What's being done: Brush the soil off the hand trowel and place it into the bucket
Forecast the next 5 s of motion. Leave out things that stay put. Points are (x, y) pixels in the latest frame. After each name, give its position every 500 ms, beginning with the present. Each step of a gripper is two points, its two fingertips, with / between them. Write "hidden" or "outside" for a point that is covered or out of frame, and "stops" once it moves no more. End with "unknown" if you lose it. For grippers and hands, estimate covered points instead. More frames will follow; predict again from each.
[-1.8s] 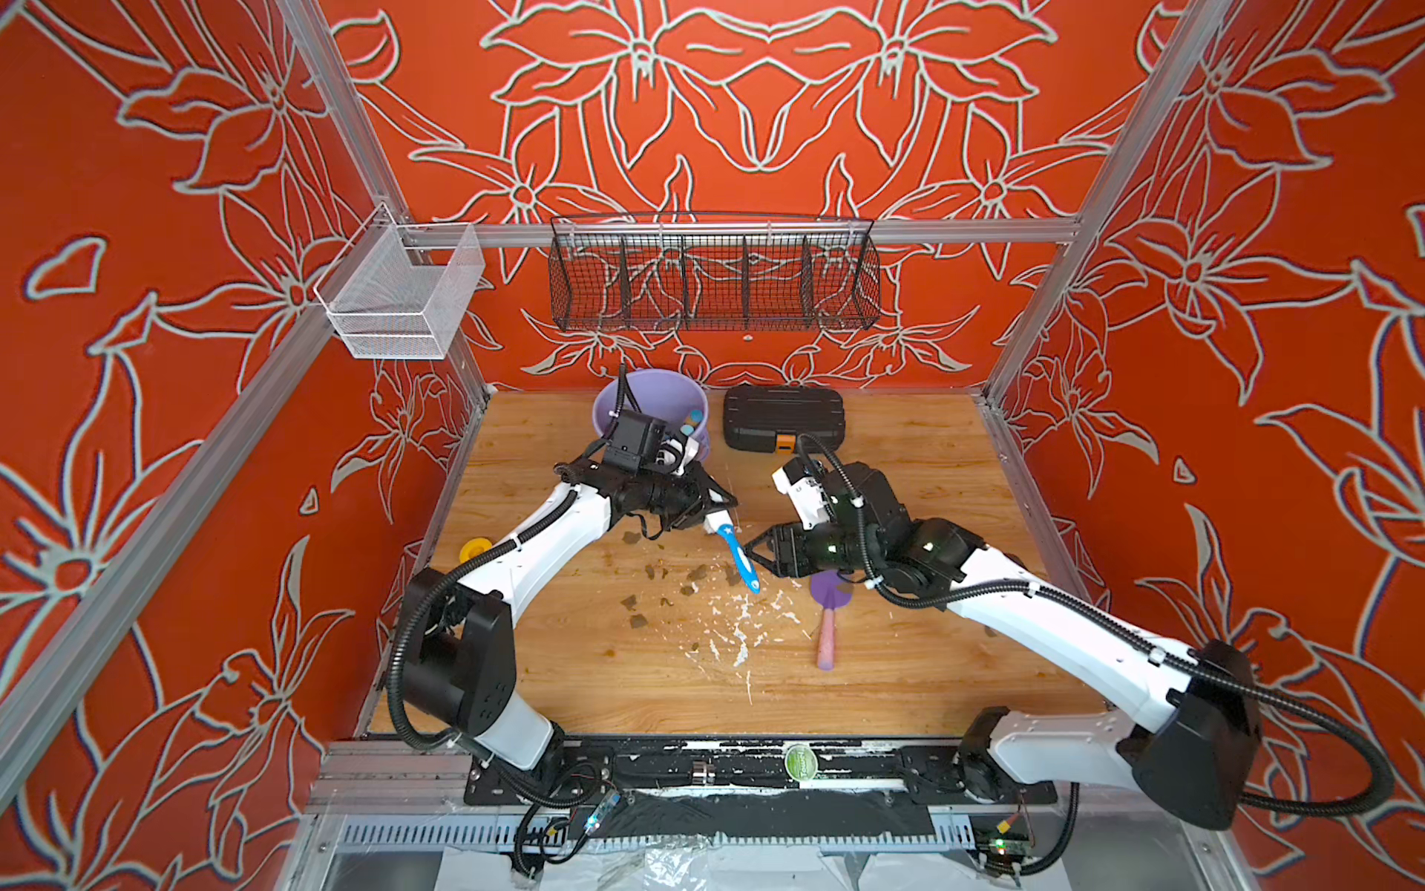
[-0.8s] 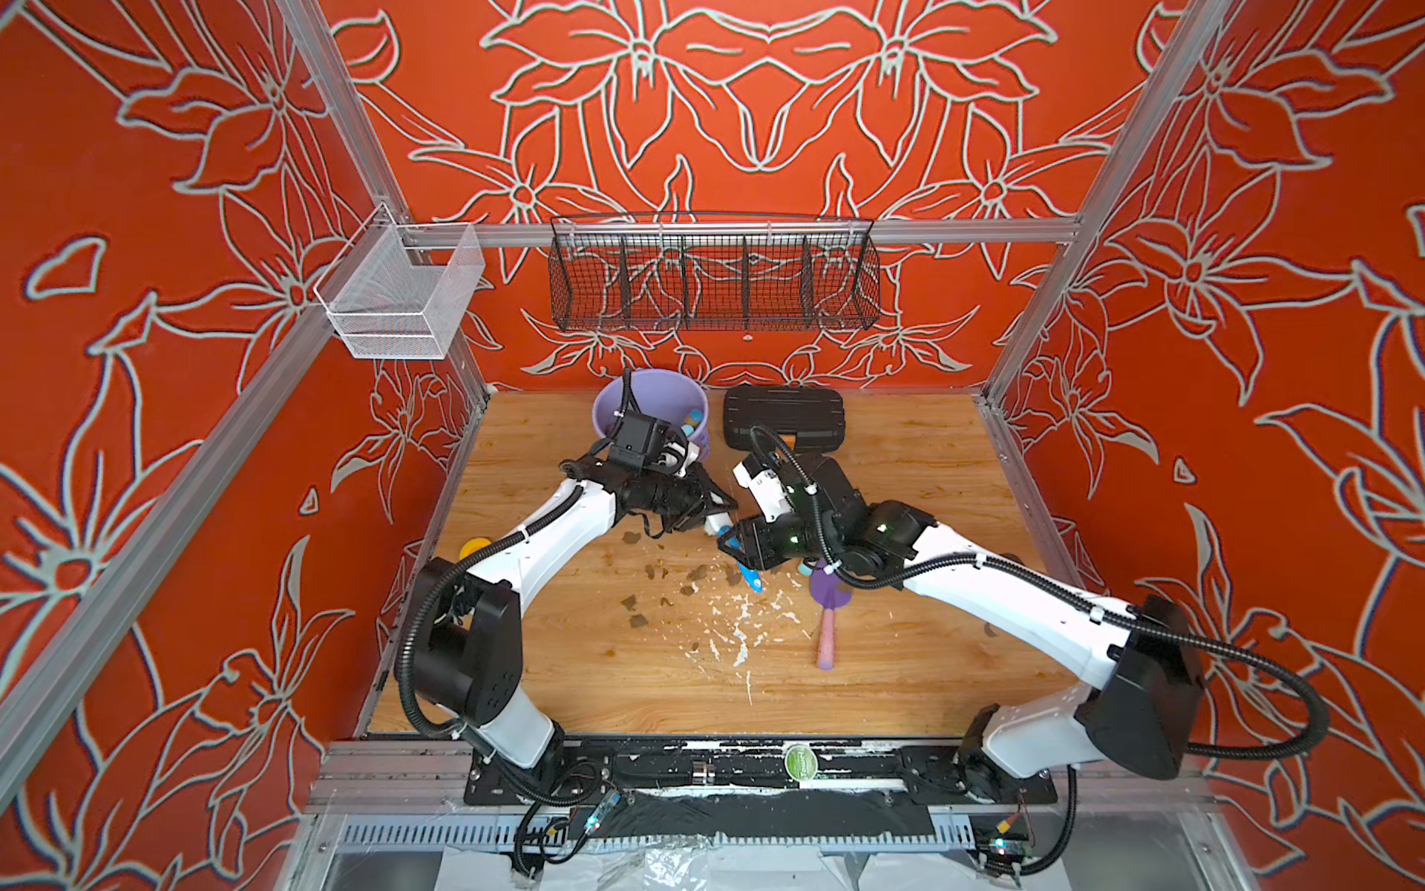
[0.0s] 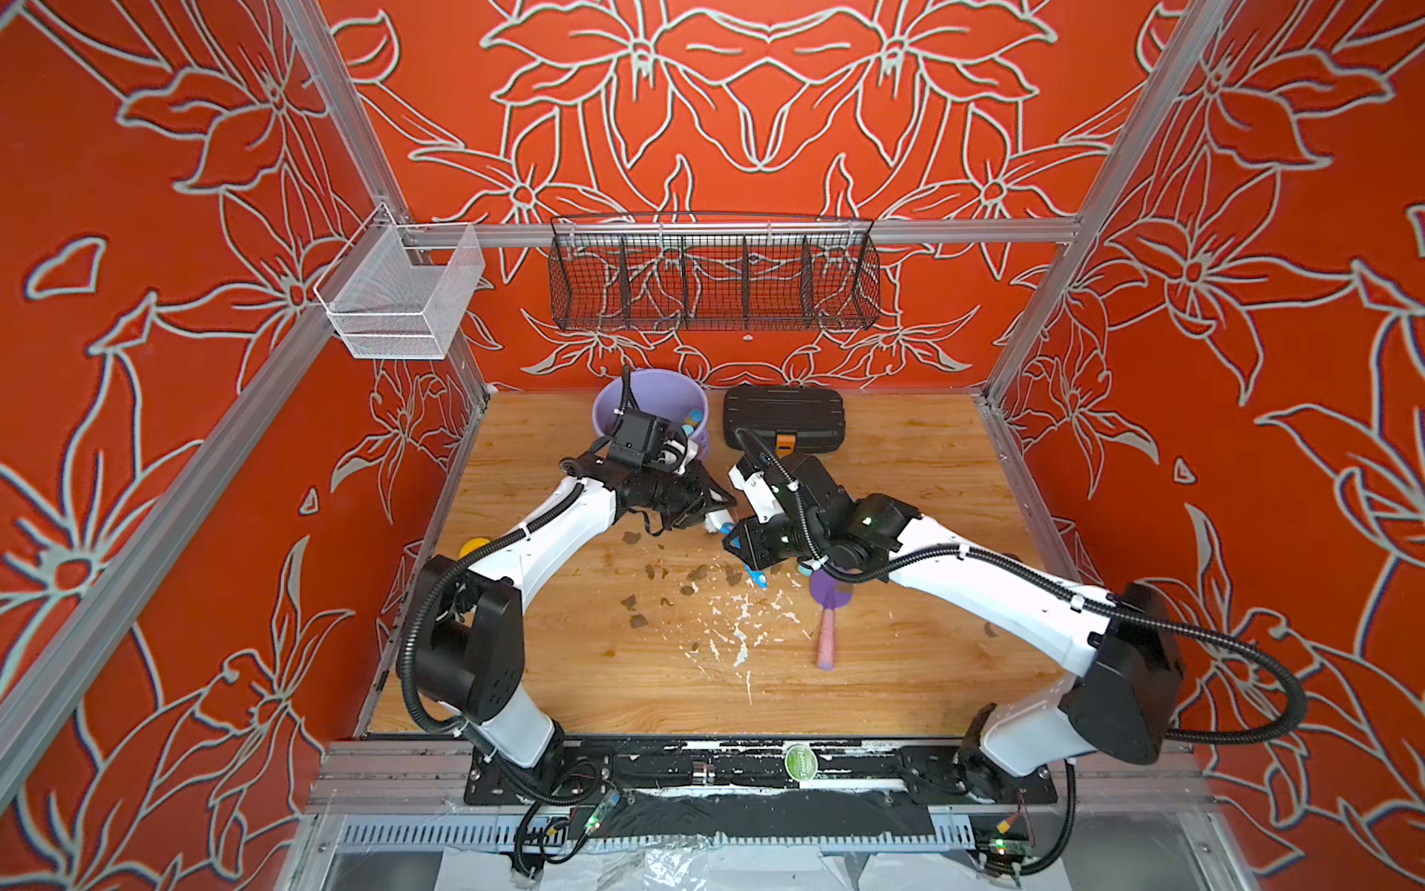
blue-handled white brush: (739, 548) (793, 557) (847, 565) (881, 570) (879, 569) (876, 565) (872, 556) (869, 547) (838, 543) (796, 550) (779, 546)
light blue hand trowel: (826, 530) (826, 530) (826, 530) (828, 530) (827, 529) (821, 528) (807, 529) (793, 530) (767, 540) (746, 558) (737, 566)
robot's left gripper: (729, 510)/(736, 505) (695, 502)/(738, 480) (739, 533)/(790, 535) (781, 535)/(810, 545) (797, 538)/(819, 546) (798, 545)/(817, 553) (799, 546)/(812, 552) (774, 550)/(784, 555) (721, 571)/(732, 576) (717, 583)/(729, 588) (718, 584)/(730, 588)
robot's right gripper: (724, 545)/(734, 542) (744, 554)/(753, 552) (854, 566)/(864, 568) (876, 580)/(886, 584) (875, 579)/(884, 583) (874, 577)/(883, 581) (872, 573)/(881, 578) (866, 565)/(875, 569) (825, 522)/(833, 524) (771, 553)/(780, 551) (771, 559)/(781, 557)

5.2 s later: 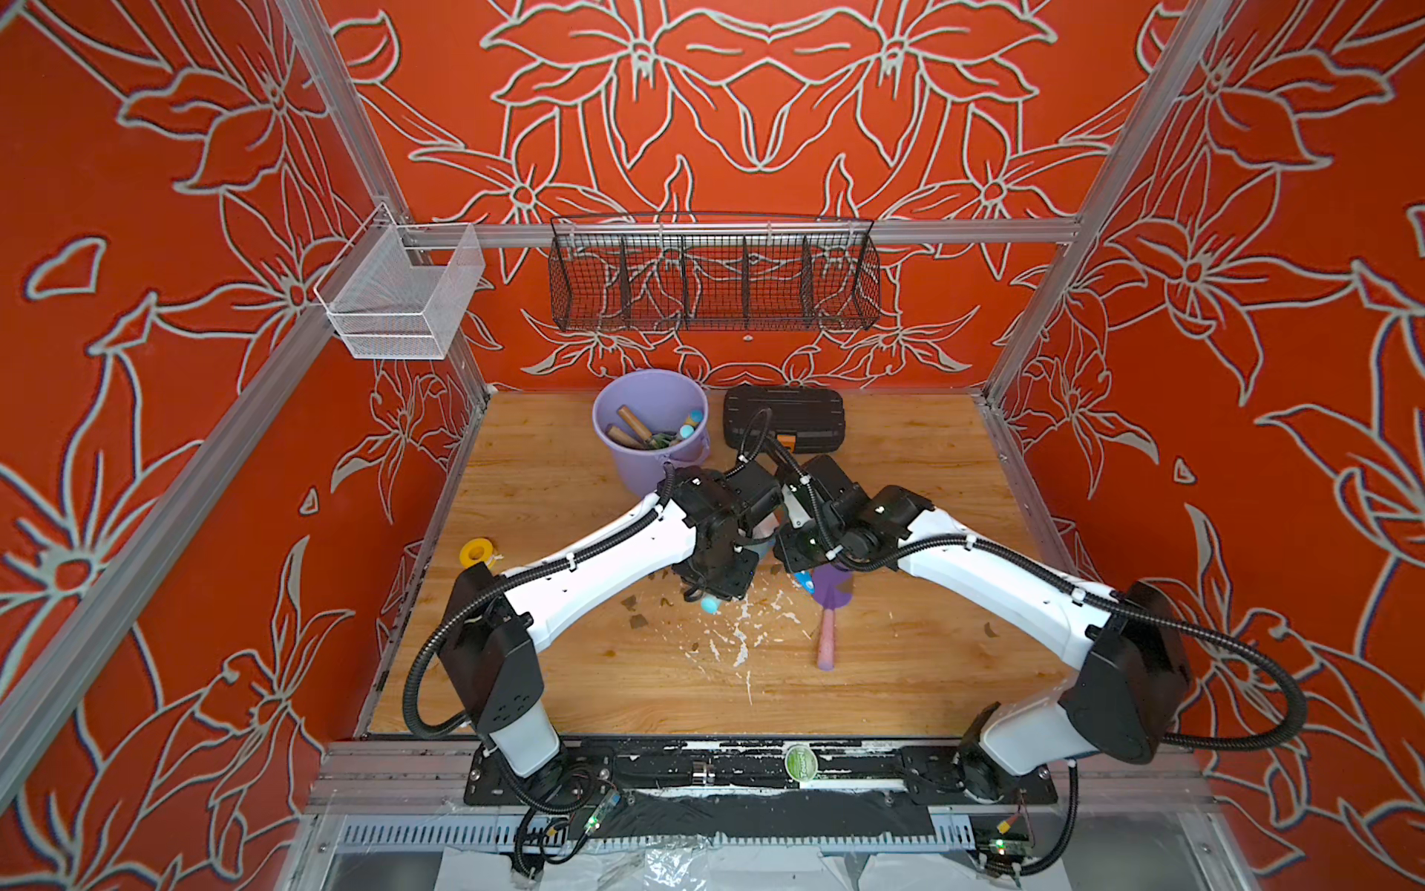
blue-handled white brush: (781, 539) (775, 528) (766, 546) (759, 526) (756, 516) (752, 510) (742, 534) (755, 522) (756, 530) (762, 535) (774, 532)
light blue hand trowel: (737, 566) (715, 566) (699, 559) (701, 555) (697, 542) (693, 530) (697, 521) (696, 518) (676, 471) (657, 434) (653, 417)
robot's left gripper: (716, 586)/(728, 591) (698, 591)/(710, 594) (689, 589)/(700, 588) (695, 585)/(704, 581) (695, 580)/(702, 575) (694, 558)/(697, 550) (696, 549)/(700, 542) (696, 550)/(699, 542) (690, 534)/(695, 527) (660, 456)/(669, 451) (657, 444)/(666, 440)
robot's right gripper: (778, 550)/(788, 548) (772, 541)/(781, 539) (766, 559)/(775, 558) (757, 541)/(766, 540) (761, 545)/(770, 545) (748, 523)/(754, 523) (738, 549)/(745, 550) (750, 535)/(757, 535) (747, 548)/(755, 548) (759, 551)/(767, 551) (770, 546)/(778, 546)

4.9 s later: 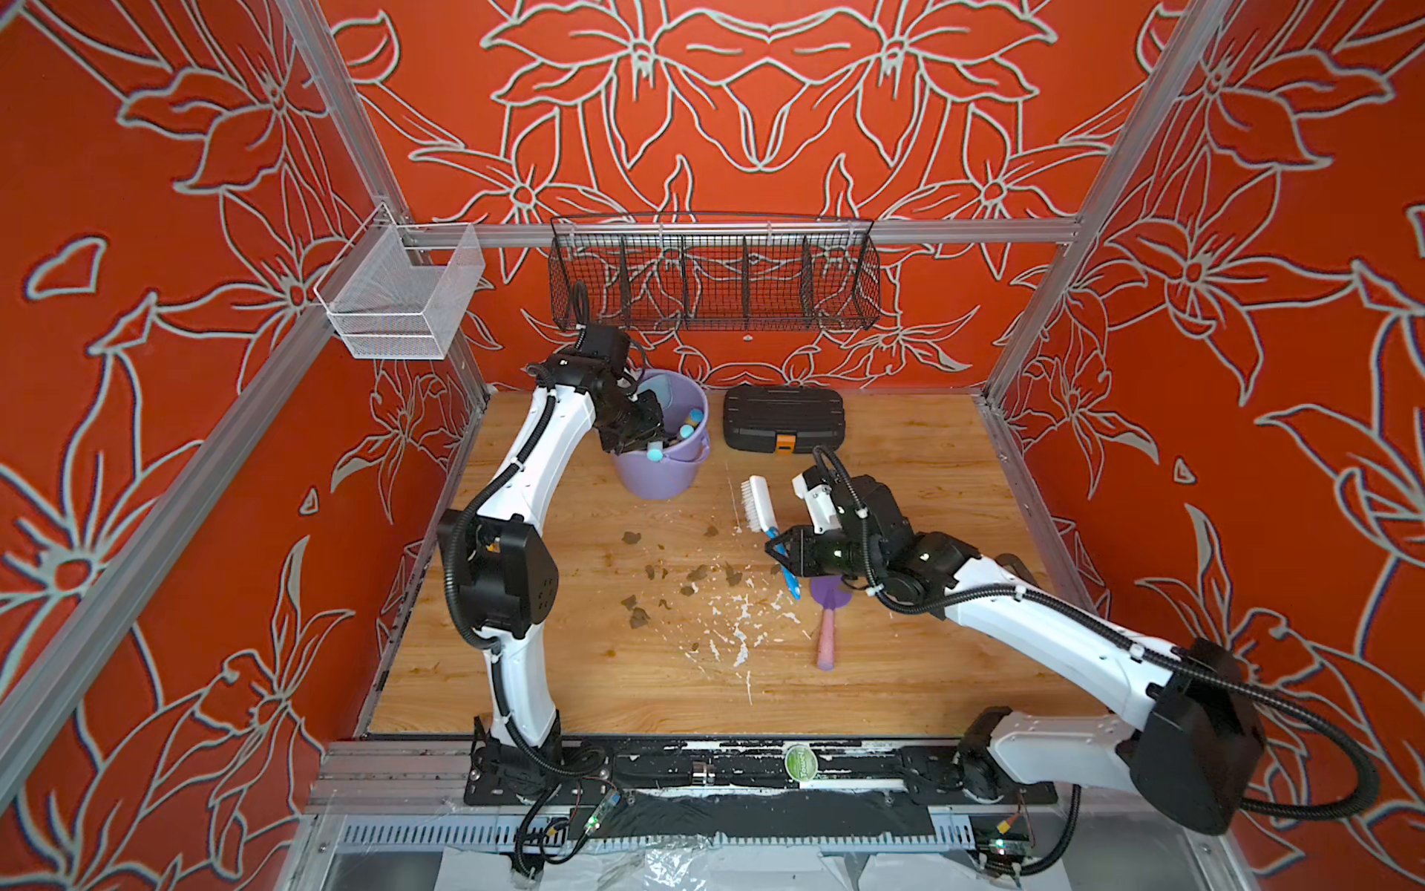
blue-handled white brush: (773, 532) (777, 530) (827, 545) (868, 564) (893, 587) (900, 593) (896, 591) (875, 580) (853, 568) (811, 559) (769, 553)
purple trowel with pink handle: (828, 608) (828, 608) (828, 608) (828, 608) (828, 608) (827, 608) (820, 606) (800, 594) (777, 580) (742, 574) (712, 570)
robot's left gripper: (656, 442)/(665, 437) (653, 443)/(670, 435) (668, 467)/(690, 464) (753, 588)/(783, 595) (814, 626)/(847, 640) (809, 635)/(837, 648) (802, 636)/(824, 648) (808, 636)/(812, 639) (761, 603)/(771, 608) (709, 601)/(721, 604) (698, 601)/(710, 603)
robot's right gripper: (768, 547)/(776, 546) (773, 545)/(782, 544) (819, 540)/(827, 542) (867, 593)/(877, 596) (892, 605)/(902, 609) (892, 604)/(902, 609) (888, 601)/(897, 606) (882, 600)/(891, 605) (856, 578)/(864, 581) (804, 563)/(813, 562) (763, 571)/(772, 568)

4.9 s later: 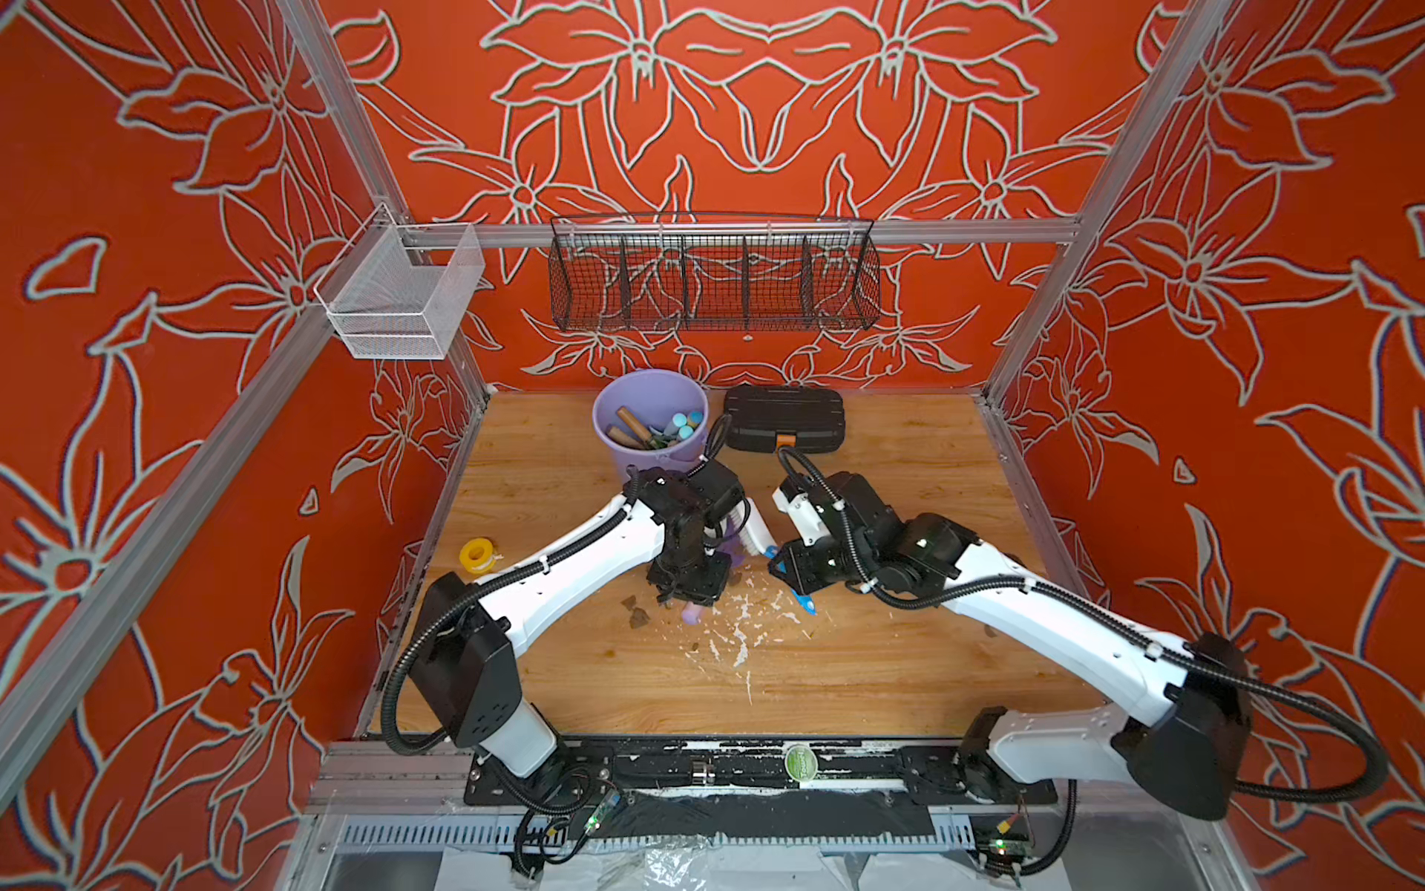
blue-handled white brush: (775, 552) (748, 555) (746, 553) (751, 540) (746, 545) (740, 550) (737, 544) (738, 543) (739, 542) (747, 555) (770, 560)
robot's right gripper: (770, 568)/(779, 565) (742, 567)/(751, 564) (738, 574)/(747, 570) (753, 552)/(763, 547) (727, 574)/(736, 570) (747, 555)/(756, 551) (732, 558)/(741, 554) (735, 568)/(745, 564) (751, 545)/(761, 541) (737, 574)/(746, 571) (778, 567)/(788, 565)

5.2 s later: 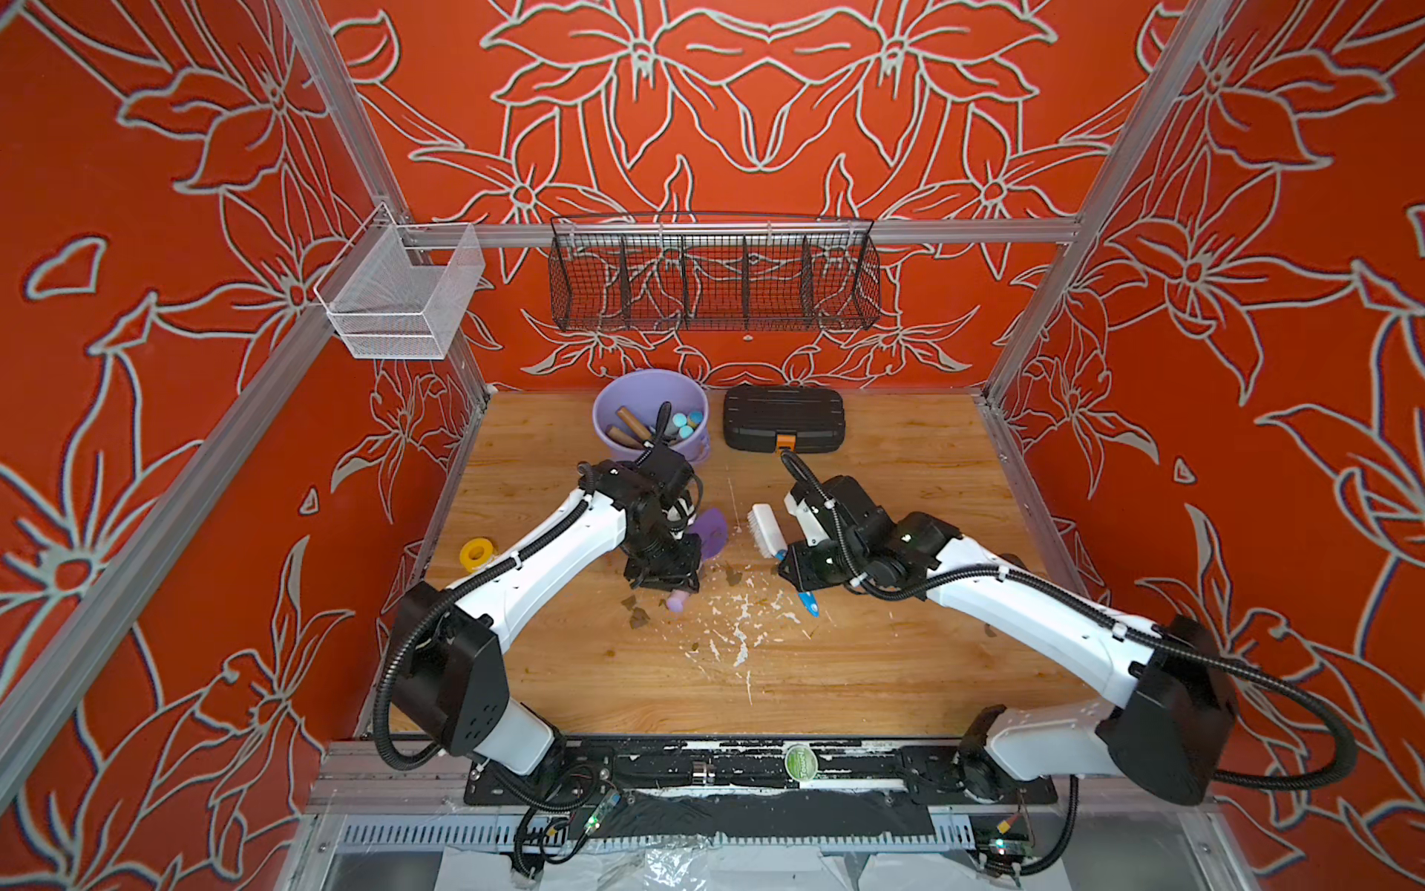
blue-handled white brush: (781, 557) (737, 532) (719, 550) (738, 548) (771, 545) (773, 542) (761, 535) (763, 531) (765, 532) (752, 550) (762, 548)
purple trowel with pink handle: (697, 557) (677, 552) (675, 552) (666, 552) (681, 557) (703, 549) (708, 544) (707, 538) stops
robot's left gripper: (685, 590)/(696, 590) (662, 581)/(674, 582) (661, 580)/(673, 580) (650, 581)/(662, 582) (677, 586)/(688, 586) (704, 581)/(708, 574) (708, 570)/(711, 562) (707, 568)/(710, 560) (701, 562)/(704, 554) stops
robot's right gripper: (780, 570)/(790, 568) (736, 548)/(746, 545) (702, 566)/(711, 562) (732, 555)/(741, 553) (761, 554)/(771, 552) (774, 560)/(782, 559) (754, 552)/(762, 551) (759, 548)/(767, 548) (757, 552)/(764, 552) (746, 576)/(754, 576) (757, 561)/(765, 561)

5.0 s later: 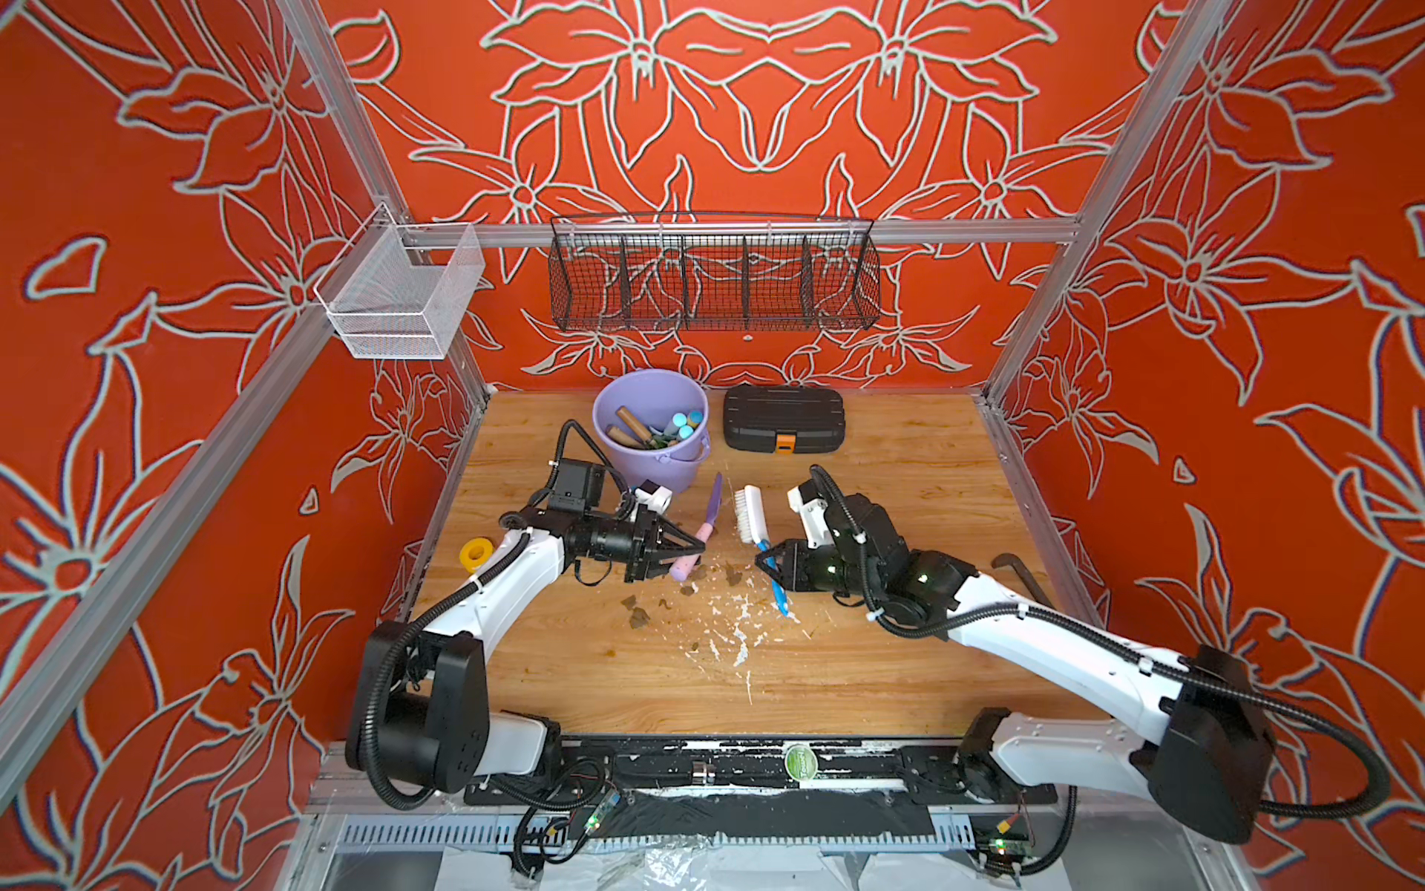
blue-handled white brush: (762, 548) (742, 534) (743, 526) (742, 530) (735, 538) (750, 535) (756, 536) stops
purple trowel with pink handle: (699, 530) (699, 528) (698, 526) (697, 526) (692, 517) (664, 476) (643, 439) stops
robot's left gripper: (700, 558)/(702, 550) (700, 558)/(702, 550) (699, 556)/(701, 548) (698, 555)/(700, 547) (697, 557)/(699, 549) (670, 523)/(677, 518) (646, 462)/(656, 459) (645, 452)/(655, 449) (644, 442)/(658, 438) (640, 440)/(661, 433) (624, 443)/(651, 435)
robot's right gripper: (757, 561)/(765, 561) (735, 552)/(743, 552) (727, 535)/(735, 535) (744, 545)/(752, 546) (731, 556)/(740, 557) (746, 544)/(754, 545) (753, 550)/(761, 551) stops

